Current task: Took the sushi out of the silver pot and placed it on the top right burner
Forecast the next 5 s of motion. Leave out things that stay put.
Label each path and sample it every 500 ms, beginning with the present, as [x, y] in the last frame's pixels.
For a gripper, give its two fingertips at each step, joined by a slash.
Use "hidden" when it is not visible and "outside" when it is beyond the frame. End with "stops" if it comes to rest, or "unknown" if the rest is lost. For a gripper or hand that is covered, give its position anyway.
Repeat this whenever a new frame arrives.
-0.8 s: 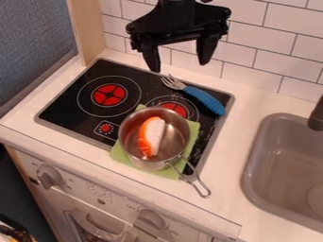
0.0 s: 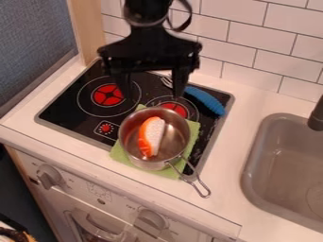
orange and white salmon sushi: [151, 136] [151, 136] [151, 136] [149, 136] [148, 136] [157, 130] [157, 96] [155, 66] [156, 80] [158, 90] [161, 92]
black robot gripper: [127, 99]/[177, 98] [127, 119]/[174, 118] [127, 138]/[170, 139] [130, 150]/[166, 150] [133, 153]/[163, 153] [141, 145]/[173, 144] [142, 109]/[173, 107] [142, 79]/[172, 75] [144, 93]/[171, 89] [146, 103]/[170, 101] [148, 106]/[180, 105]

